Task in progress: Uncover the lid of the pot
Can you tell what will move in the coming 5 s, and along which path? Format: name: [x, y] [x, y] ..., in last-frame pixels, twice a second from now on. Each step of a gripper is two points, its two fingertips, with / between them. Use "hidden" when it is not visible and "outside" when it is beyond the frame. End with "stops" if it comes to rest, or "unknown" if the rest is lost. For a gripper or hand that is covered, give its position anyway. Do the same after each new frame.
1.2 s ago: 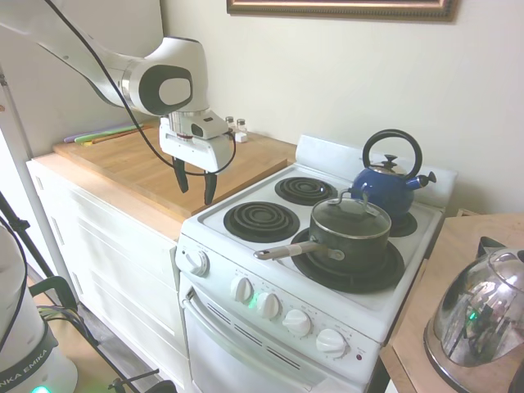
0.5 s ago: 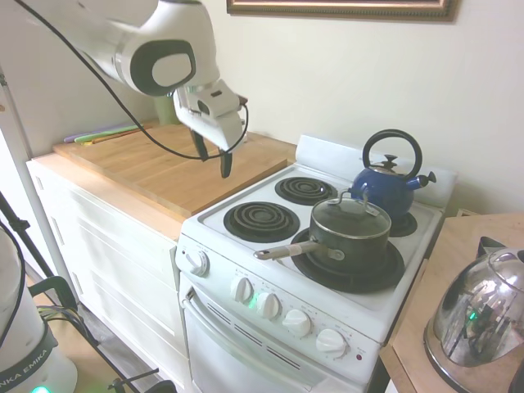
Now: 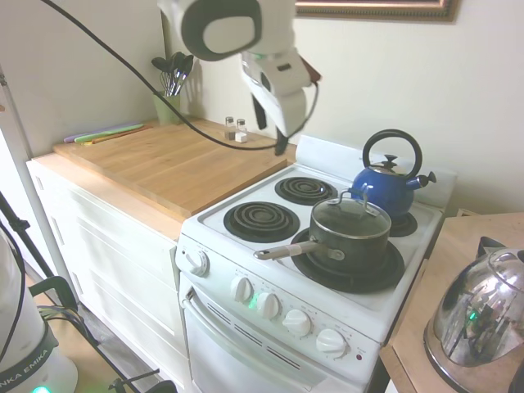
glass pot lid: [351, 216] [351, 216] [351, 216] [351, 216] [352, 216] [353, 213] [327, 176] [272, 141] [234, 144] [216, 165] [209, 177]
robot gripper: [262, 129]/[278, 155] [317, 154]/[325, 185] [344, 166]/[347, 194] [348, 179]/[352, 202] [351, 189]/[354, 201] [354, 193]/[356, 198] [325, 157]/[327, 161] [270, 124]/[272, 126] [234, 129]/[237, 132] [216, 151]/[218, 153] [209, 164]/[211, 167]

